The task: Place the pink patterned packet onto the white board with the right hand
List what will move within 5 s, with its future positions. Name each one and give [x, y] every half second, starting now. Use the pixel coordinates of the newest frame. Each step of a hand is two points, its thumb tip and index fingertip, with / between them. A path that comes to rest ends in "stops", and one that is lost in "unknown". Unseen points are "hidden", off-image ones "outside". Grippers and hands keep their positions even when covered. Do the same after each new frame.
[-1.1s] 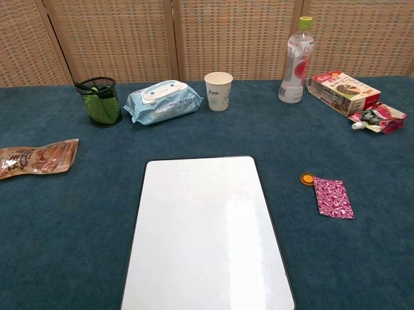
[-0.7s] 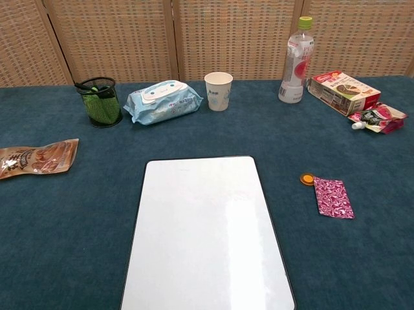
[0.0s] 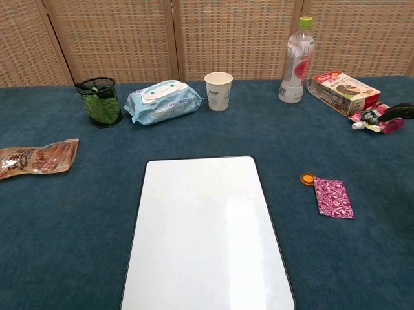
pink patterned packet: [333, 198] [333, 198] [333, 198] [333, 198] [334, 199] [323, 193] [271, 172] [215, 187] [211, 191] stops
right robot hand: [413, 181]/[379, 119] [366, 209]/[332, 155] [351, 217]/[323, 165] [345, 222]/[322, 171] [345, 223]/[327, 179] [338, 213]/[321, 174] [285, 187]/[274, 154] [233, 200]/[218, 159] [259, 180]/[235, 122] [297, 177]/[286, 155] [306, 185]/[295, 163]

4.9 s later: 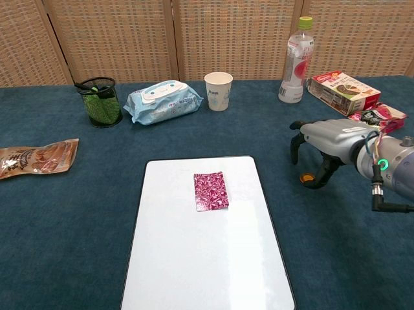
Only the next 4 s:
round orange magnet: [308, 179] [308, 179] [308, 179] [309, 180] [266, 163] [222, 170] [213, 179] [212, 187] [212, 187]
right robot hand: [305, 184]/[294, 163] [312, 188]/[302, 167] [309, 188]/[303, 173] [311, 188]/[305, 174] [267, 171]/[262, 157] [223, 179]/[218, 165] [216, 189]/[210, 174] [215, 189]/[193, 129] [287, 136]/[259, 68]

